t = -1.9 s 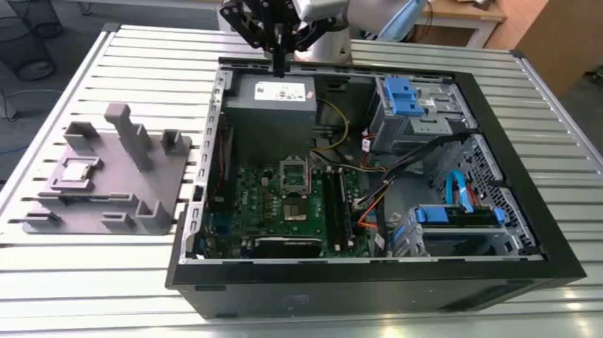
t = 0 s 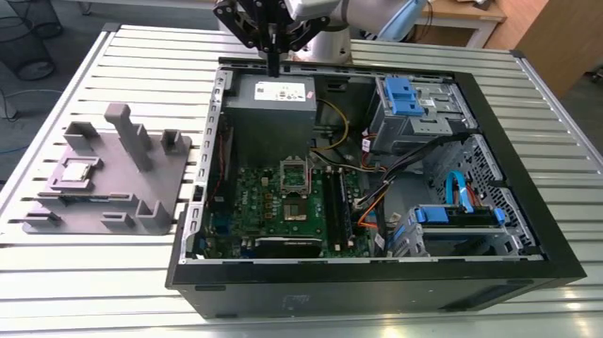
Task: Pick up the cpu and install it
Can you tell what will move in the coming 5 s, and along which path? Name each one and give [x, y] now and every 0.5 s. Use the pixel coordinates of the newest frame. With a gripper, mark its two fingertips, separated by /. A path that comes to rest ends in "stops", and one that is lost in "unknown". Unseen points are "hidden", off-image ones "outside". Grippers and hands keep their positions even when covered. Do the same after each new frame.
gripper: [275, 77]/[274, 77] [271, 77]/[271, 77] [267, 77]/[267, 77] [263, 77]/[263, 77] [259, 77]/[259, 77] [254, 77]/[253, 77] [249, 77]/[248, 77] [243, 77]/[243, 77] [237, 77]/[236, 77] [230, 77]/[230, 77] [224, 77]/[224, 77]

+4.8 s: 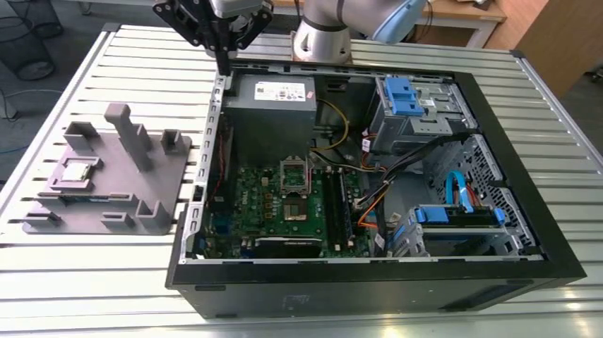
gripper: [227, 77]/[226, 77] [221, 77]/[220, 77] [216, 77]/[215, 77] [213, 77]/[213, 77] [212, 77]/[212, 77] [210, 77]/[209, 77] [206, 77]/[206, 77] [199, 77]/[198, 77] [191, 77]/[190, 77] [183, 77]/[183, 77] [175, 77]/[175, 77]

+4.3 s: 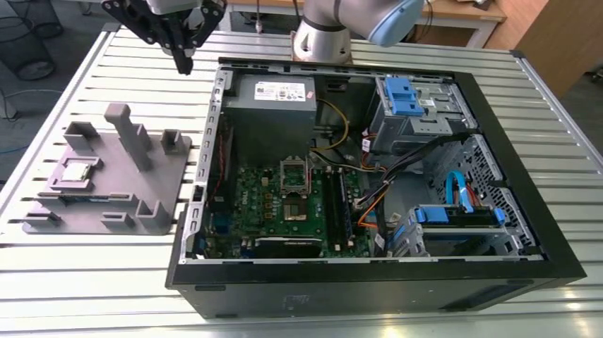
gripper: [186, 77]/[186, 77] [179, 77]/[178, 77] [171, 77]/[170, 77] [162, 77]/[162, 77] [153, 77]/[152, 77] [142, 77]/[142, 77] [133, 77]/[133, 77] [124, 78]/[123, 78] [114, 79]/[114, 79] [107, 80]/[106, 80] [100, 82]/[99, 82]

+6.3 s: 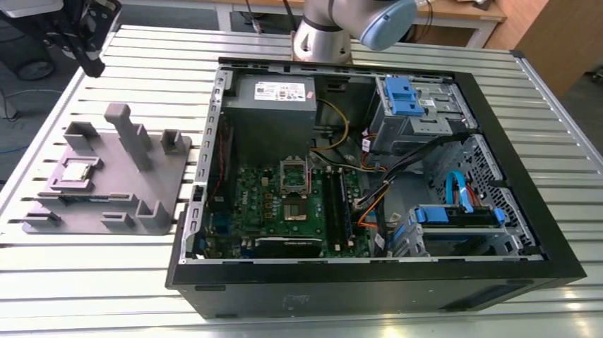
gripper: [98, 82]/[97, 82] [96, 84]/[95, 84] [93, 86]/[92, 86] [92, 88]/[92, 88] [92, 91]/[91, 91] [91, 94]/[90, 94] [88, 97]/[87, 97] [83, 99]/[83, 99] [80, 102]/[79, 102] [76, 105]/[76, 105] [73, 108]/[73, 108]

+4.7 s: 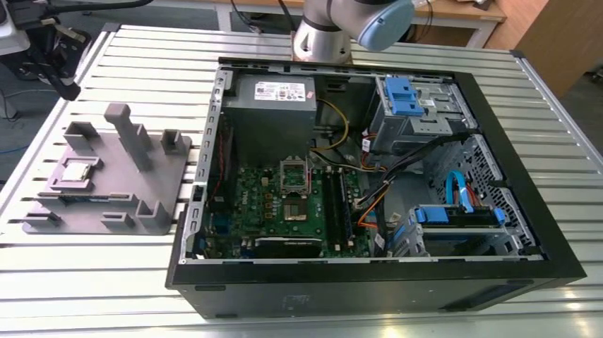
gripper: [75, 106]/[74, 106] [72, 108]/[72, 108] [70, 109]/[70, 109] [69, 109]/[69, 109] [70, 110]/[70, 110] [70, 112]/[70, 112] [69, 115]/[68, 115] [65, 116]/[65, 116] [59, 118]/[59, 118] [55, 119]/[54, 119] [54, 119]/[53, 119]

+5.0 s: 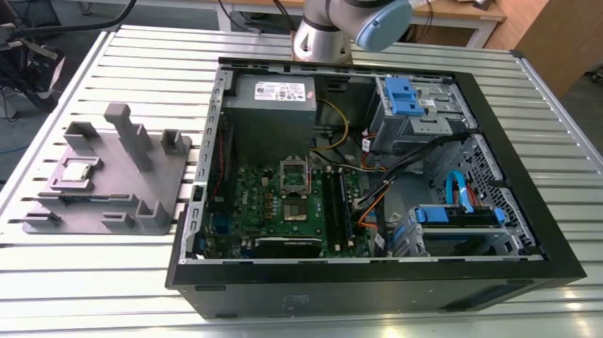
gripper: [54, 119]/[53, 119] [53, 121]/[53, 121] [54, 125]/[53, 125] [54, 128]/[53, 128] [55, 132]/[54, 132] [55, 135]/[55, 135] [56, 139]/[56, 139] [57, 142]/[57, 142] [58, 146]/[58, 146] [59, 149]/[58, 149] [60, 152]/[60, 152]

